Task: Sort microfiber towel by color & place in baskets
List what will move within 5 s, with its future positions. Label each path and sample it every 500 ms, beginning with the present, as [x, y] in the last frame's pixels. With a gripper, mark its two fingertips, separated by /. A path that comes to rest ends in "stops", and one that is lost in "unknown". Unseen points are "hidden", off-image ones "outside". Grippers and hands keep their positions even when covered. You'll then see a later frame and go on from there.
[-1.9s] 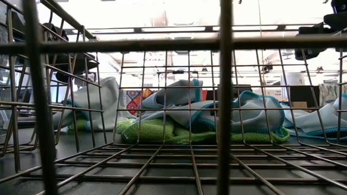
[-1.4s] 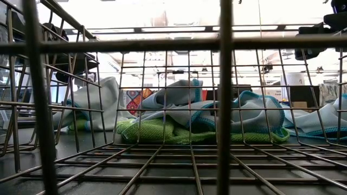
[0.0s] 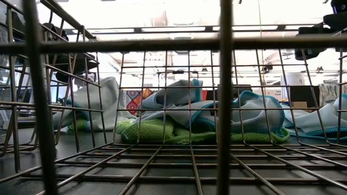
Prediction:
left gripper: [95, 56]/[99, 63] [95, 56]/[99, 63] [95, 56]/[99, 63] [95, 56]/[99, 63] [95, 56]/[99, 63] [95, 56]/[99, 63] [95, 56]/[99, 63] [94, 53]/[98, 60] [94, 49]/[98, 56] stops
right gripper: [298, 29]/[323, 17] [301, 22]/[322, 22] [299, 25]/[324, 15] [297, 25]/[320, 11] [288, 22]/[306, 7] [284, 27]/[299, 12] [283, 29]/[297, 14] [281, 31]/[292, 18] [280, 33]/[285, 22] [282, 34]/[282, 26] [281, 32]/[278, 26]

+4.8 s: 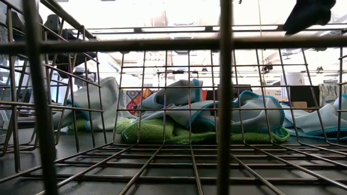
left gripper: [93, 47]/[97, 54] [94, 49]/[97, 56] [94, 49]/[97, 56] [94, 50]/[97, 58] [96, 58]/[99, 64] [97, 60]/[98, 67] [97, 61]/[98, 67] [99, 63]/[97, 71] stops
right gripper: [285, 35]/[283, 29] [277, 32]/[272, 26] [277, 46]/[273, 43] [281, 62]/[277, 63] [279, 79]/[276, 80] [283, 95]/[279, 96] [281, 106]/[274, 108] [290, 111]/[272, 114] stops

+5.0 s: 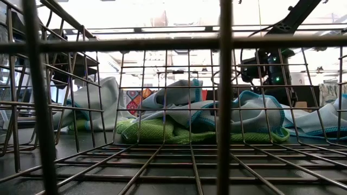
green microfiber towel: hidden hidden hidden hidden [227, 54] [216, 25] [223, 13] [230, 14] [219, 5] [205, 36] [238, 58]
right gripper: [293, 111]/[273, 116] [279, 106]/[268, 109] [264, 95]/[261, 95] [248, 54]/[245, 54] [232, 18]/[228, 18] [223, 1]/[219, 1] outside outside outside outside outside

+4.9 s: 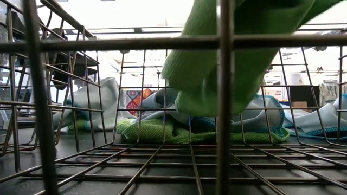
green microfiber towel: [233, 48] [256, 99] [266, 119] stops
right gripper: outside outside outside outside outside [198, 45]/[222, 45] [201, 71]/[224, 71] [201, 90]/[225, 90] [202, 100]/[226, 100] [202, 108]/[226, 108] [202, 113]/[223, 114]

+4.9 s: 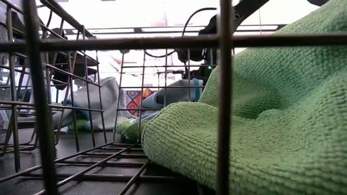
grey towel with blue trim: hidden hidden hidden hidden hidden hidden hidden [179, 91] [179, 86] [176, 78] [169, 67]
left gripper: [99, 63]/[97, 71] [99, 63]/[97, 71] [99, 63]/[97, 71] [99, 63]/[97, 71] [99, 63]/[97, 71] [99, 63]/[97, 71] [99, 63]/[97, 71] [99, 63]/[97, 71] [96, 54]/[97, 63] [93, 35]/[96, 45] [91, 18]/[97, 29]
right gripper: [203, 114]/[226, 115] [200, 112]/[212, 113] [196, 103]/[207, 104] [194, 106]/[211, 107] [196, 111]/[209, 112] [198, 115]/[205, 115] [196, 109]/[199, 109] [186, 84]/[190, 85] [179, 63]/[183, 66] [172, 51]/[175, 54] [163, 35]/[167, 38]

